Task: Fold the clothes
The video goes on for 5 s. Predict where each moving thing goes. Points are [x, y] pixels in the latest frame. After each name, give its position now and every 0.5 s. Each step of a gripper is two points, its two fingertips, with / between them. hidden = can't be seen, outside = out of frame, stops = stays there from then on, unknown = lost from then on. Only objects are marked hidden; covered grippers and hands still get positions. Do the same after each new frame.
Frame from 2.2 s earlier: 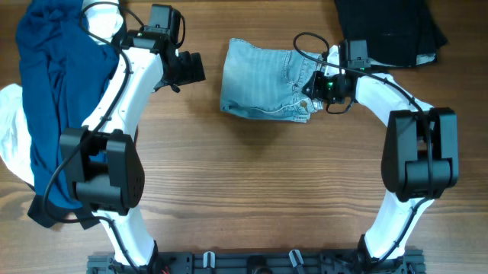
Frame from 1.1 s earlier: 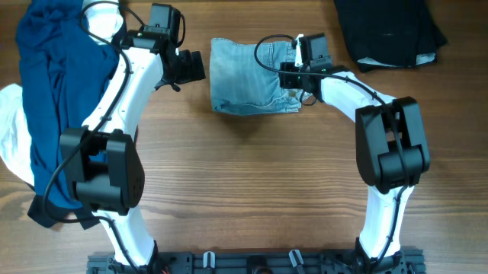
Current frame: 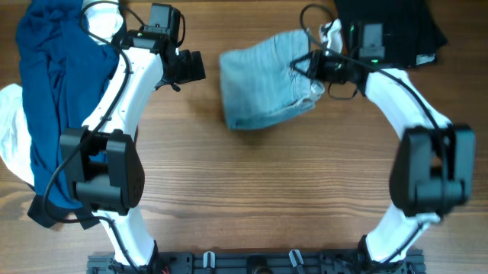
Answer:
folded light blue denim shorts: [269, 81] [286, 30] [353, 9] [385, 10] [389, 18] [386, 26] [388, 40] stops
robot's right gripper: [294, 60]/[296, 61] [321, 6]/[323, 8] outside outside [408, 15]/[408, 19] [403, 7]/[402, 39] [409, 20]/[426, 52] outside/[443, 5] [368, 40]/[399, 44] [370, 40]/[402, 43] outside

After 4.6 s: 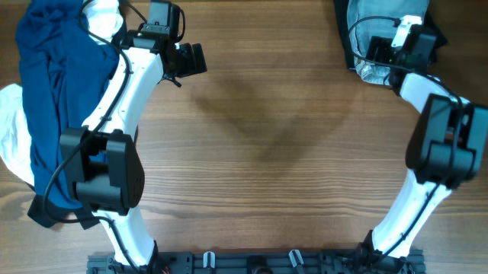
robot's left gripper: [164, 72]/[199, 64] [164, 72]/[199, 64] [164, 72]/[199, 64] [164, 72]/[199, 64] [164, 72]/[199, 64] [164, 72]/[199, 64] [164, 72]/[199, 64] [164, 72]/[199, 64] [154, 49]/[192, 40] [121, 82]/[159, 71] [111, 133]/[148, 124]
robot's right gripper: [374, 40]/[407, 43] outside [388, 38]/[397, 75] [373, 61]/[404, 76] [363, 111]/[409, 101] [340, 140]/[379, 132] [338, 144]/[377, 137] stops

